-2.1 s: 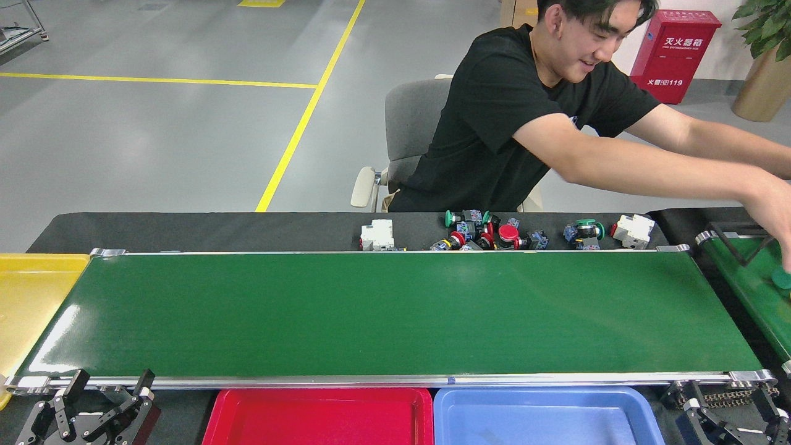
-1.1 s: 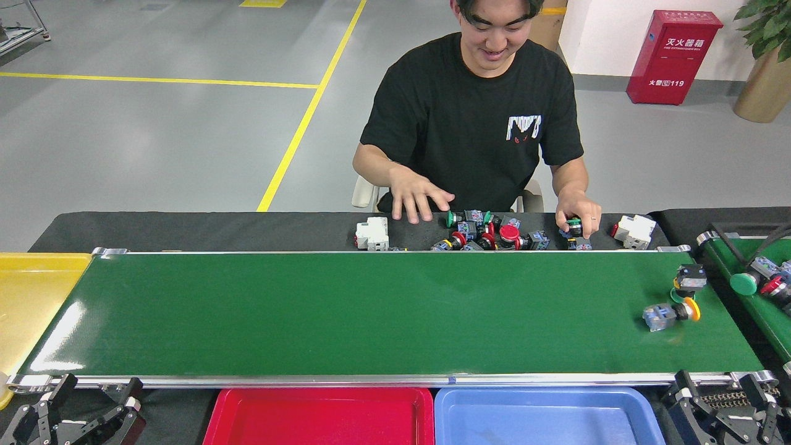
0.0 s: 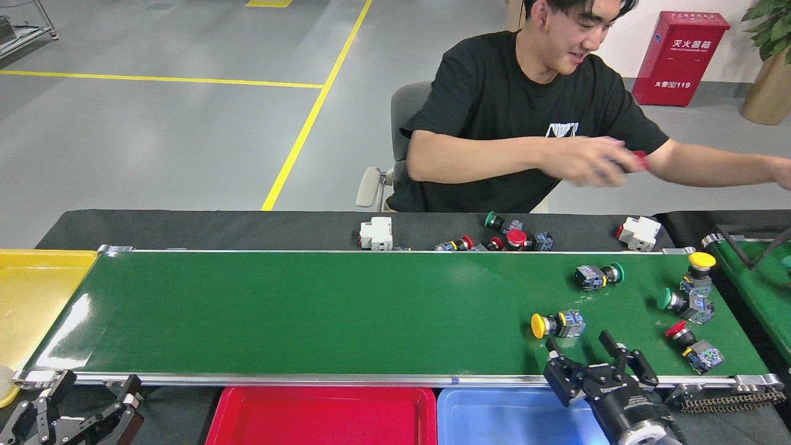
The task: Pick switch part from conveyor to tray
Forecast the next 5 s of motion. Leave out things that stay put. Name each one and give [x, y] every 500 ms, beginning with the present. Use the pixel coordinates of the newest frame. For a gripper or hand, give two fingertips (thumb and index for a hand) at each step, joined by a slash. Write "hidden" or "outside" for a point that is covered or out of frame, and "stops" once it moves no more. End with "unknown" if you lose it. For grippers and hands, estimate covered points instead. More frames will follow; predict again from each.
yellow push-button switch: [557, 325] [528, 317] [516, 310] [430, 365] [318, 439] hidden hidden hidden hidden hidden hidden
red push-button switch: [693, 347] [666, 349] [646, 349] [624, 349] [596, 348] [564, 346] [539, 346] [517, 348] [369, 412] [316, 438] [316, 438]
green mushroom-button switch: hidden [769, 276] [747, 343] [725, 350] [697, 348] [666, 344] [642, 346] [613, 346] [588, 346] [555, 342] [526, 340]
green push-button switch: [599, 276] [576, 279] [559, 281] [538, 280] [514, 280] [486, 278] [465, 278] [439, 278] [417, 278] [388, 278] [361, 278]
green push-button switch: hidden [742, 305] [699, 325] [677, 325] [650, 324] [620, 322] [596, 322] [570, 323] [544, 321] [513, 319] [485, 318]
white circuit breaker: [376, 235] [379, 234] [383, 232] [404, 215] hidden [760, 289] [733, 307] [706, 311] [682, 311] [649, 308] [621, 305]
red push-button switch: [628, 162] hidden hidden [737, 298] [668, 292] [639, 290] [618, 291] [594, 292] [569, 292] [539, 288] [512, 287]
red push-button switch: [454, 245] [457, 246] [460, 246] [460, 246] [458, 246] [454, 244] [456, 242] hidden hidden [764, 277] [752, 290]
yellow push-button switch: [698, 273] [680, 279] [663, 281] [642, 280] [617, 279] [587, 277] [565, 279] [538, 279] [515, 279] [484, 277] [456, 277]
green push-button switch: [686, 304] [661, 305] [644, 305] [622, 305] [596, 304] [566, 303] [543, 304] [518, 303] [494, 303] [462, 302] [434, 302]
green push-button switch: hidden hidden [774, 281] [749, 284] [714, 290] [683, 287] [662, 289] [638, 289] [615, 289] [584, 286] [557, 283]
red push-button switch: hidden hidden hidden hidden hidden hidden hidden hidden hidden [783, 260] [758, 255]
red mushroom-button switch: [515, 240] [519, 241] [522, 241] [522, 241] [519, 241] [514, 240] [514, 241] [727, 155] hidden hidden [702, 281]
green mushroom-button switch: [503, 224] [507, 224] [509, 225] [529, 215] hidden hidden [755, 295] [735, 308] [710, 308] [677, 304] [649, 300]
red push-button switch: [536, 241] [540, 242] [541, 241] [541, 226] hidden hidden [780, 281] [758, 284] [717, 281] [678, 272] [652, 271]
hand on the left: [624, 146]/[640, 167] [757, 172]/[776, 176] [420, 233]/[387, 243] [536, 224]/[524, 237] [718, 229]/[725, 243] [586, 207]/[579, 226] [490, 231]/[482, 245] [606, 177]/[611, 192] [766, 259]/[769, 273] [432, 203]/[422, 216] [572, 173]/[569, 184]
hand on the right: outside [628, 180]/[648, 183] [497, 212]/[509, 233] [520, 220]/[533, 234] outside [598, 194]/[621, 211] [512, 230]/[528, 237] [723, 148]/[751, 151] outside [639, 182]/[664, 204] [604, 219]/[638, 230]
robot's left gripper: [79, 377]/[139, 381] [75, 372]/[135, 376] [77, 369]/[136, 373] [77, 369]/[136, 374] [75, 371]/[135, 374] [71, 372]/[131, 375] [73, 370]/[132, 373] [74, 367]/[133, 371] [84, 361]/[142, 366] [221, 290]/[267, 317] [303, 278]/[339, 304]
robot's right gripper: [595, 334]/[546, 341] [556, 314]/[514, 319] [516, 311]/[516, 311] [427, 356]/[385, 395] [477, 365]/[428, 390] [598, 371]/[540, 364] [573, 351]/[525, 348] [519, 340]/[519, 340] [391, 388]/[344, 431] [531, 399]/[471, 409] [564, 359]/[507, 355]

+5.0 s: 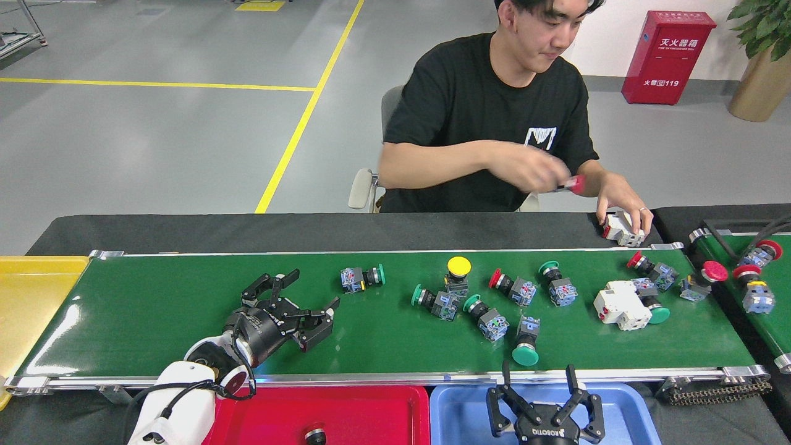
red push-button switch: [316, 438] [316, 438] [316, 438] [316, 438] [318, 437] [323, 435] [327, 435] [332, 434] [335, 433] [326, 435] [318, 437]
green mushroom-button switch: [526, 340] [500, 341] [452, 356] [354, 422] [341, 431] [348, 430] [351, 430] [355, 429] [357, 428] [350, 430] [341, 432]
green push-button switch: [362, 278] [340, 277] [318, 276] [301, 277] [294, 295] [278, 348] [289, 424] [275, 420] [279, 417] [269, 422] [260, 426]
green push-button switch: [486, 318] [460, 317] [433, 317] [395, 321] [373, 321] [355, 321] [333, 321] [314, 319] [295, 316] [257, 320] [222, 323]
white circuit breaker: [622, 305] [597, 305] [573, 304] [551, 304] [531, 306] [514, 308] [494, 307] [476, 297] [466, 289] [463, 303] hidden
white circuit breaker: [624, 230] [711, 159] hidden [773, 274] [746, 283] [726, 297] [709, 306] [692, 310] [672, 310] [634, 304] [596, 299]
red push-button switch: [566, 184] [744, 254] [752, 276] [716, 295] [698, 307] [685, 313] [667, 316] [649, 319] [628, 319] [589, 314] [553, 309]
red push-button switch: [513, 287] [490, 287] [466, 286] [445, 287] [425, 287] [409, 287] [390, 288] [372, 285] [354, 284] [319, 286] [282, 291]
red push-button switch: [754, 289] [701, 300] [670, 301] [649, 302] [629, 303] [615, 308] [595, 309] [577, 311] [557, 311] [520, 307] [484, 306]
yellow push-button switch: [457, 277] [434, 276] [411, 276] [389, 276] [368, 277] [352, 276] [332, 275] [315, 273] [297, 271] [261, 274] [222, 279]
green push-button switch: [435, 302] [411, 301] [387, 300] [366, 301] [345, 301] [328, 299] [307, 299] [289, 296] [270, 294] [233, 298] [196, 305]
green push-button switch: [557, 283] [534, 283] [511, 282] [490, 283] [470, 285] [454, 286] [436, 285] [418, 284] [398, 283] [364, 283] [329, 286]
red push-button switch: [759, 255] [731, 279] [708, 293] [687, 300] [667, 302] [653, 308] [635, 311] [617, 313] [596, 313] [560, 309] [522, 305]
red mushroom-button switch: [703, 281] [674, 280] [648, 278] [627, 278] [607, 279] [593, 283] [574, 285] [556, 287] [536, 286] [499, 283] [461, 281]
green mushroom-button switch: [650, 300] [627, 301] [602, 300] [580, 300] [559, 301] [543, 304] [525, 302] [510, 283] [492, 271] [457, 266] [424, 268]
red push-button switch: [653, 271] [629, 272] [606, 270] [586, 271] [567, 271] [554, 275] [537, 275] [524, 269] [508, 262] [474, 260] [439, 258]
hand on the left: [569, 174]/[565, 185] [680, 139]/[678, 150] [488, 171]/[489, 180] outside outside outside outside outside outside outside outside
hand on the right: [601, 221]/[635, 232] [688, 149]/[726, 151] outside [509, 151]/[504, 166] outside outside outside outside outside outside outside
robot's left gripper: [302, 278]/[339, 304] [303, 269]/[339, 289] [297, 276]/[332, 291] [304, 273]/[319, 278] [309, 286]/[310, 286] [290, 362]/[293, 366] [256, 394]/[291, 438] [147, 376]/[201, 388] [234, 335]/[280, 358] [224, 327]/[269, 344] [220, 331]/[221, 332]
robot's right gripper: [566, 360]/[508, 357] [507, 337]/[499, 336] [451, 344]/[450, 345] [392, 393]/[343, 434] [609, 394]/[549, 388] [549, 332]/[495, 335] [518, 322]/[467, 326] [508, 302]/[459, 305] [467, 285]/[467, 285] [463, 302]/[462, 302] [566, 415]/outside

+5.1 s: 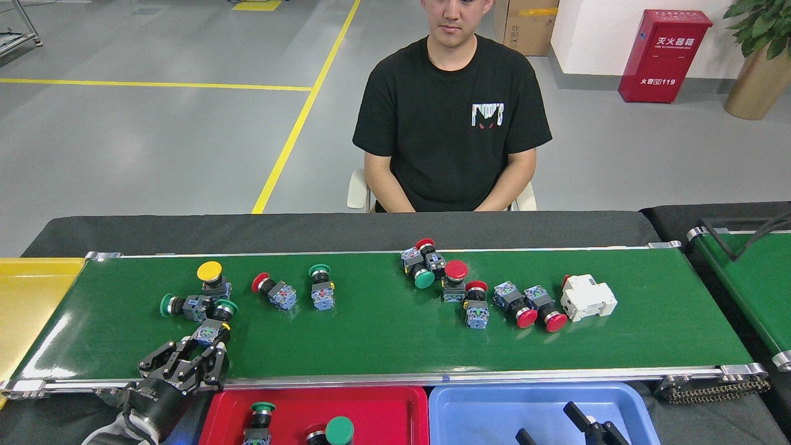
green push-button switch: [215, 324] [233, 407] [240, 434] [237, 436] [233, 437] stops
white circuit breaker: [588, 298] [572, 299] [550, 300] [528, 298] [501, 294] [474, 293] [448, 293] [424, 295] [399, 297] [375, 298] [350, 298]
red push-button switch: [545, 308] [527, 310] [504, 311] [477, 310] [439, 316] [373, 362] [318, 412] stops
red push-button switch: [274, 292] [258, 289] [237, 289] [218, 287] [190, 289] [160, 289] [145, 288] [169, 330] [218, 406] [232, 433] hidden
red push-button switch: [476, 305] [458, 305] [436, 307] [415, 306] [386, 305] [357, 305] [331, 306] [305, 309] [280, 311] [255, 310] [231, 310]
yellow push-button switch: [214, 279] [197, 279] [177, 278] [158, 277] [130, 279] [100, 282] [75, 284] [43, 297] [17, 313] stops
green push-button switch: [188, 307] [170, 304] [149, 303] [131, 301] [103, 303] [72, 307] [41, 314] [15, 323] hidden hidden hidden
green push-button switch: [321, 287] [303, 286] [284, 286] [264, 284] [239, 284] [215, 277] [195, 270] [179, 278] [165, 286] [142, 286] [119, 286]
red push-button switch: [514, 304] [497, 305] [472, 302] [446, 291] [418, 284] [389, 283] [364, 284] [339, 286] [315, 288] [291, 288] [267, 288]
red mushroom-button switch: [454, 281] [436, 282] [415, 282] [394, 281] [365, 281] [336, 282] [310, 283] [284, 285] [259, 287] [234, 287] [209, 287]
green mushroom-button switch: [417, 268] [401, 268] [382, 268] [362, 268] [335, 269] [307, 270] [283, 272] [257, 274] [232, 274] [210, 274] [187, 275]
red push-button switch: [431, 257] [415, 257] [395, 257] [376, 256] [350, 256] [322, 257] [298, 258] [273, 259] [250, 260] [229, 260] [206, 260]
robot's left gripper: [220, 337]/[222, 337] [208, 411]/[249, 444] [163, 395]/[213, 414] [136, 339]/[191, 346] [171, 308]/[218, 309] [156, 294]/[202, 288] [138, 286]/[154, 283] [189, 321]/[195, 322] [229, 416]/outside [161, 389]/[214, 405] [129, 360]/[185, 368]
robot's right gripper: [570, 403]/[525, 424] [556, 333]/[503, 334] [534, 317]/[483, 320] [478, 298]/[454, 301] [449, 295]/[449, 295] [372, 355]/[326, 395] [472, 327]/[422, 348] [627, 366]/[569, 362] [669, 387]/[609, 377] [662, 393]/[602, 389] [663, 401]/[603, 397]

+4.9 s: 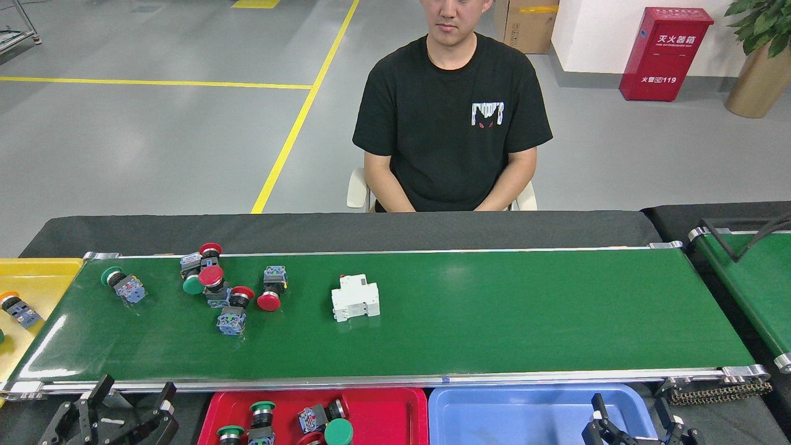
white circuit breaker: [355, 298] [330, 299] [308, 300] [282, 302] [261, 302] [235, 302] [208, 303] [182, 304] [156, 305] [161, 294] [295, 338]
red push-button switch: [235, 310] [213, 308] [200, 308] [185, 306] [209, 342] [282, 441] [290, 441] stops
yellow push-button switch: [17, 310] [13, 313] [11, 315] [9, 317] [7, 317] [7, 316] [6, 318] [4, 321] stops
green push-button switch: [124, 286] [100, 288] [77, 289] [49, 295] [28, 306] [31, 305] [28, 308] [21, 314] stops
red push-button switch: [272, 288] [248, 290] [228, 292] [208, 282] [210, 278] [188, 274] [162, 275] [138, 276] [114, 277] [91, 277] [67, 276]
red mushroom-button switch: [214, 287] [189, 289] [167, 290] [146, 282] [128, 284] [103, 285] [76, 286] [50, 287] [25, 304] stops
green mushroom-button switch: [192, 274] [167, 276] [146, 278] [121, 279] [102, 278] [78, 278] [49, 282] [25, 287] stops
red push-button switch: [210, 260] [187, 262] [166, 263] [142, 263] [123, 263] [101, 263] [76, 268] [55, 279] [52, 283] stops
robot's left gripper: [115, 381]/[173, 389] [165, 317]/[215, 325] [168, 319]/[217, 326] [185, 306]/[187, 306] [217, 376]/[229, 384] [226, 413]/outside [98, 395]/[156, 395] [131, 321]/[183, 325] [130, 318]/[180, 319] [171, 296]/[175, 295] [335, 351]/[337, 353]

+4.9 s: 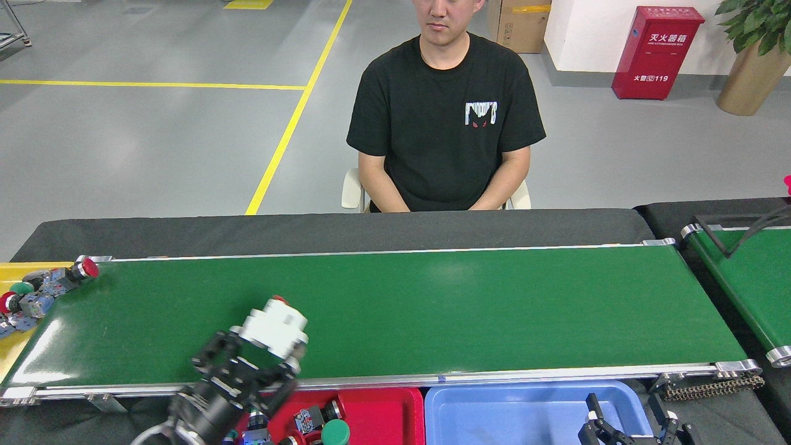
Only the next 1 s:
white circuit breaker: [274, 330] [455, 402] [477, 429]
red push-button switch: [69, 276] [53, 281] [57, 279]
robot's left gripper: [300, 335]/[302, 337] [461, 390]/[501, 443] [360, 364]/[408, 392]
robot's right gripper: [656, 397]/[598, 396] [674, 391]/[614, 394] [687, 390]/[625, 393]

